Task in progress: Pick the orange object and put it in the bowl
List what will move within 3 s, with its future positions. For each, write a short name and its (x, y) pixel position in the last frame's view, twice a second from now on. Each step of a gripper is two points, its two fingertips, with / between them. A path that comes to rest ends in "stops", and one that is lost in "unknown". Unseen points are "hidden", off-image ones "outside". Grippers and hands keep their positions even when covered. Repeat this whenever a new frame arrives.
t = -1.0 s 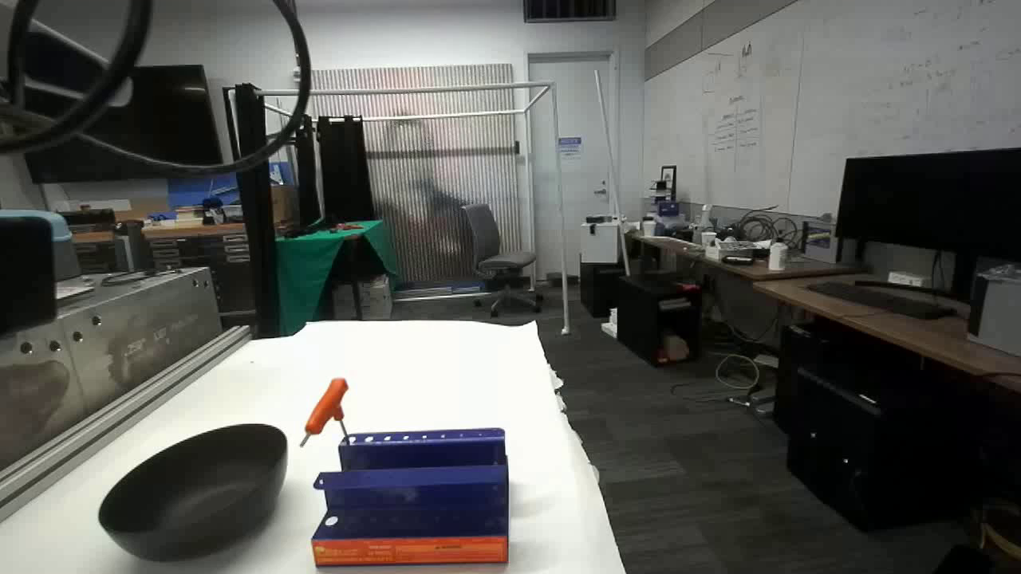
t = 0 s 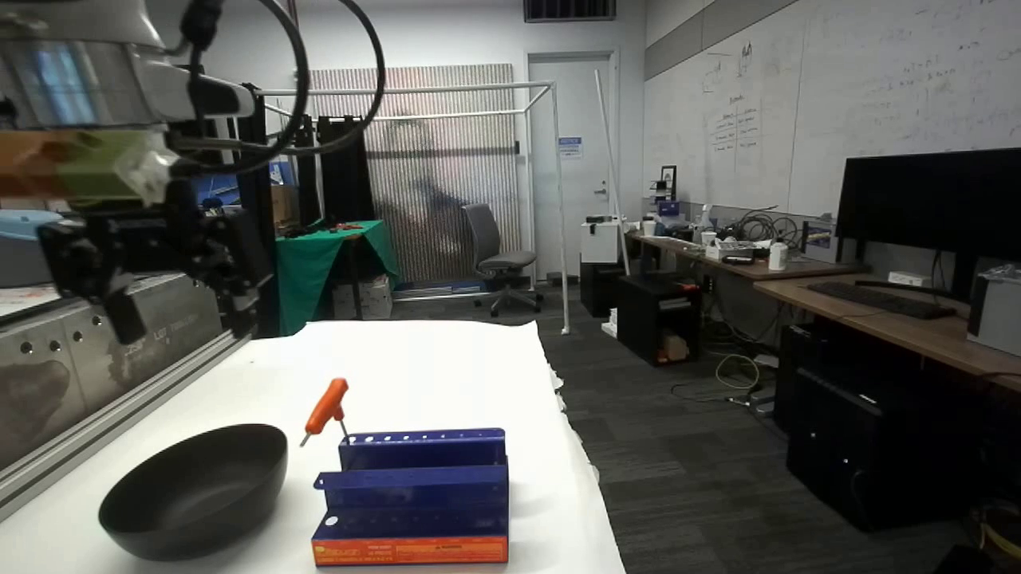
orange T-handle hex key: (327, 410) (327, 410) (327, 410) (297, 366) (267, 322) (197, 317) (175, 397)
blue tool stand with orange label: (415, 499) (415, 499) (415, 499) (401, 492) (388, 486) stops
black robot gripper: (132, 340)/(246, 333) (269, 370)/(353, 364) (313, 402)/(383, 402) (290, 358)/(334, 358) (266, 315)/(286, 315) (204, 312)/(218, 316) (181, 394)/(196, 401)

